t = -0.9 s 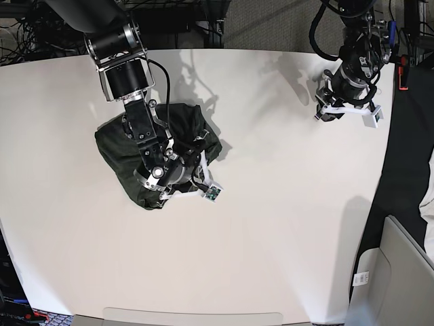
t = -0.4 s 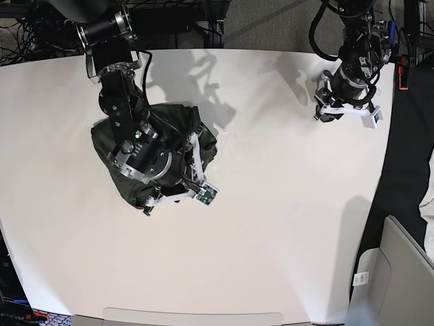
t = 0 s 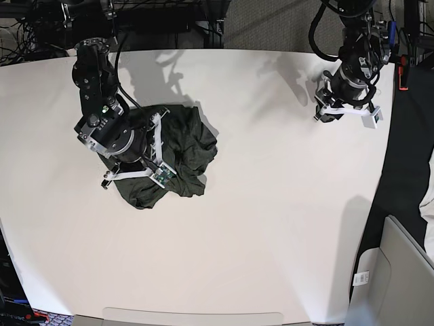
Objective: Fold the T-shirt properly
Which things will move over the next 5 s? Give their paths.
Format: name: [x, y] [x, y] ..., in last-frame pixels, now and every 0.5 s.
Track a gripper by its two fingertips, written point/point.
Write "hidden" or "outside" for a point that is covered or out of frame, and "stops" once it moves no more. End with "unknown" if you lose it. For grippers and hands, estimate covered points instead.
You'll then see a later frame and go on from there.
dark green T-shirt: [157, 153] [174, 157] [184, 159] [194, 162] [202, 164] [207, 165] [180, 172] [165, 176] [167, 175] [169, 175] [183, 169]
robot's left gripper: [325, 114]/[320, 119] [325, 113]/[320, 118] [325, 113]/[320, 118] [325, 113]/[320, 118] [325, 113]/[320, 118] [325, 113]/[320, 118] [325, 113]/[320, 118] [325, 113]/[320, 118] [288, 122]/[283, 126] [284, 119]/[278, 122] [284, 119]/[278, 122]
robot's right gripper: [158, 155]/[153, 161] [190, 155]/[185, 160] [204, 177]/[199, 182] [236, 170]/[232, 175] [262, 170]/[258, 176] [264, 151]/[261, 157] [210, 173]/[206, 177] [187, 178]/[182, 182] [132, 174]/[127, 178] [170, 152]/[165, 156] [197, 141]/[193, 145]

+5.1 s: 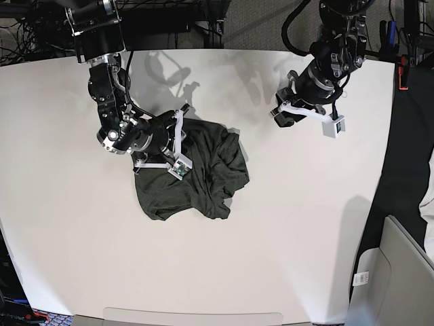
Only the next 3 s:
robot's left gripper: [285, 119]/[279, 122] [309, 113]/[304, 117] [347, 76]/[343, 81] [353, 37]/[348, 42] [353, 16]/[348, 21] [341, 4]/[337, 8] outside/[309, 1]
robot's right gripper: [190, 140]/[186, 145] [146, 133]/[141, 138] [121, 82]/[116, 86] [95, 54]/[90, 58] outside/[77, 2] [109, 2]/[104, 5] [144, 3]/[140, 6]

